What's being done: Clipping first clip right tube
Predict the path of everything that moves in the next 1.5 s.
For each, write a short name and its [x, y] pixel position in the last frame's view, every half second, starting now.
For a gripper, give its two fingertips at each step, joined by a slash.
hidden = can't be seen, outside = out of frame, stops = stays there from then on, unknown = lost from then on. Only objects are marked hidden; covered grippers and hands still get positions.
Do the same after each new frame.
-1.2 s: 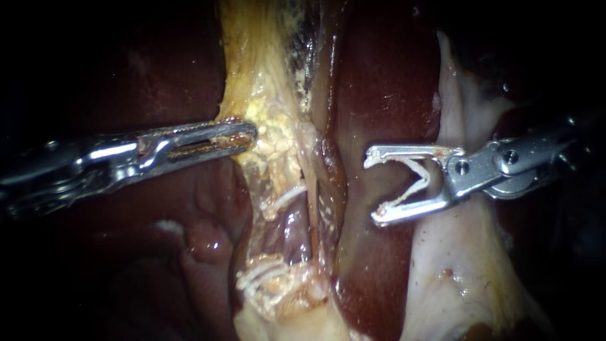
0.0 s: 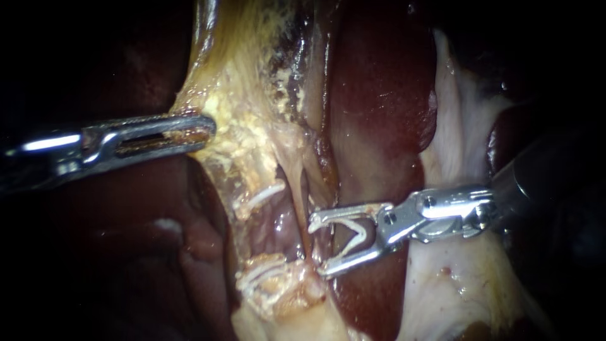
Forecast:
white plastic clip: [342, 242] [326, 256] [314, 272] [308, 272]
right gripper: [311, 216]/[320, 272] [296, 234]/[305, 288] [283, 258]/[294, 300] [277, 264]/[282, 293]

